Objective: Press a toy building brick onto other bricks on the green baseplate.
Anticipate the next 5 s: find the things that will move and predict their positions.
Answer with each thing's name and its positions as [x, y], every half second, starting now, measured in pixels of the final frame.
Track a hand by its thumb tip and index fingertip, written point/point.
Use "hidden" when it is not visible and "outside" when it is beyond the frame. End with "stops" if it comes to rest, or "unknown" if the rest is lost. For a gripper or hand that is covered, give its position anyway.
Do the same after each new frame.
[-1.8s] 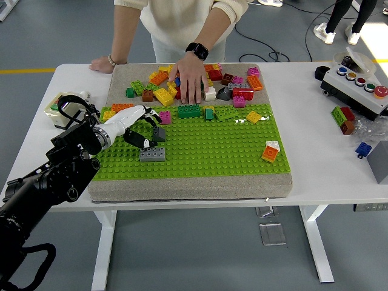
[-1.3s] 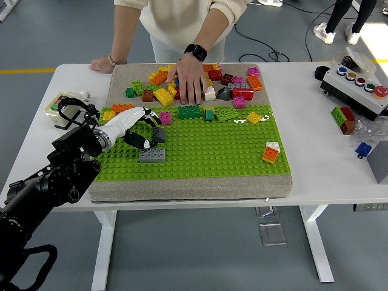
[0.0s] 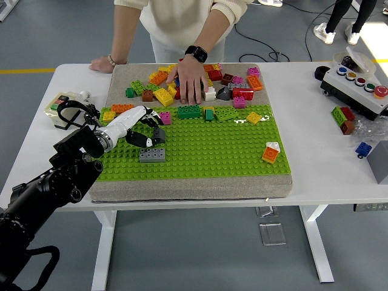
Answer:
dark gray sloped brick: [159, 135] [160, 135] [161, 135] [160, 128] [157, 121] [154, 122] [154, 125] [154, 129] [153, 137] [152, 142] [152, 144]
white and black robot hand: [161, 141]/[162, 126] [161, 140]/[162, 126] [162, 139]/[163, 125] [160, 132]/[162, 119] [157, 126]/[158, 112] [155, 126]/[156, 113] [154, 130]/[156, 116] [154, 134]/[156, 119] [153, 142]/[156, 128] [152, 147]/[155, 133] [152, 150]/[155, 135]
human hand on the right: [167, 82]/[183, 103] [168, 79]/[183, 101] [188, 48]/[195, 73] [278, 58]/[276, 68] [294, 60]/[294, 68] stops

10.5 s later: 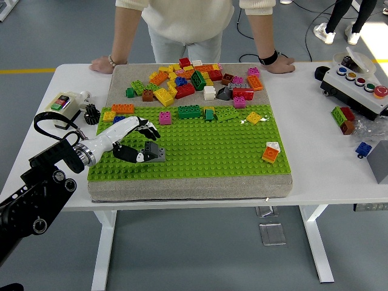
white and black robot hand: [155, 156]/[160, 137] [157, 157]/[163, 130] [152, 161]/[155, 132] [148, 161]/[145, 138] [151, 163]/[148, 144] [152, 165]/[148, 146] [152, 167]/[148, 148] [154, 165]/[149, 146] [154, 165]/[150, 146] [155, 166]/[151, 147] [156, 168]/[152, 148]

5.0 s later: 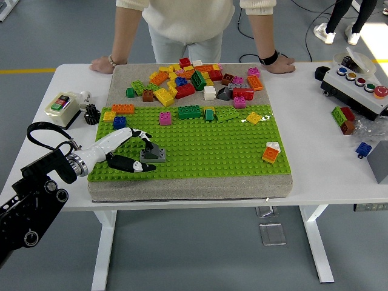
white and black robot hand: [156, 168]/[152, 148] [157, 169]/[153, 150] [156, 164]/[153, 144] [151, 162]/[149, 143] [149, 164]/[147, 145] [150, 166]/[147, 146] [151, 166]/[148, 147] [153, 167]/[150, 148] [154, 168]/[151, 148] [152, 162]/[149, 141] [150, 147]/[146, 125]
human hand on the right: [294, 60]/[294, 69] [294, 60]/[294, 69] [294, 60]/[294, 69] [294, 60]/[294, 69] [294, 60]/[294, 69] [294, 60]/[294, 69] [294, 60]/[294, 69] [294, 60]/[294, 69] [294, 60]/[294, 68] [252, 57]/[253, 63] [148, 49]/[155, 52]

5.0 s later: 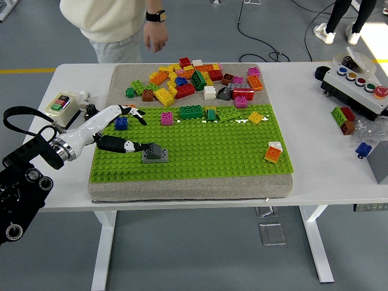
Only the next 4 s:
white and black robot hand: [150, 147]/[146, 125] [128, 99]/[120, 63] [102, 62]/[97, 31] [86, 45]/[81, 16] [82, 44]/[76, 15] [77, 46]/[72, 18] [72, 49]/[66, 22] [73, 56]/[66, 28] [78, 57]/[70, 28]

